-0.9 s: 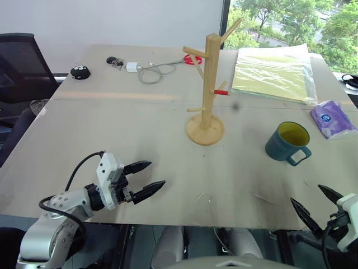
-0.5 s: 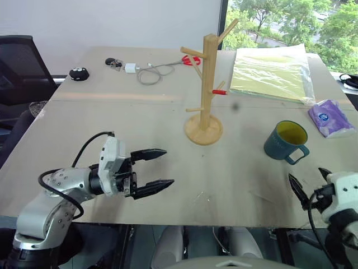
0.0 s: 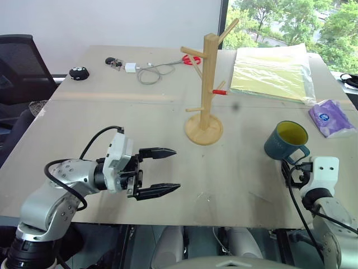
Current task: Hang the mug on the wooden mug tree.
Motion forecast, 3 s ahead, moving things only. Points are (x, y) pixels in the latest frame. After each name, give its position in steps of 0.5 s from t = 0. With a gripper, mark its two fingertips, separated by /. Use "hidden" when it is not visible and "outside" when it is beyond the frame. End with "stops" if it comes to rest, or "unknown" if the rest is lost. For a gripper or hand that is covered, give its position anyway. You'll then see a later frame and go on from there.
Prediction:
teal mug with yellow interior: (286, 142) (286, 142) (285, 140) (272, 132) (245, 126) (219, 120) (213, 117)
left gripper: (177, 152)/(181, 185) (176, 153)/(180, 186) (175, 151)/(180, 183) (166, 141)/(176, 169) (159, 140)/(171, 167) (152, 139)/(165, 164) (147, 137)/(162, 161)
right gripper: (283, 160)/(311, 159) (292, 160)/(318, 161) (295, 153)/(306, 150) (289, 139)/(296, 129) (261, 127)/(270, 113) (234, 114)/(244, 97) (225, 108)/(237, 88)

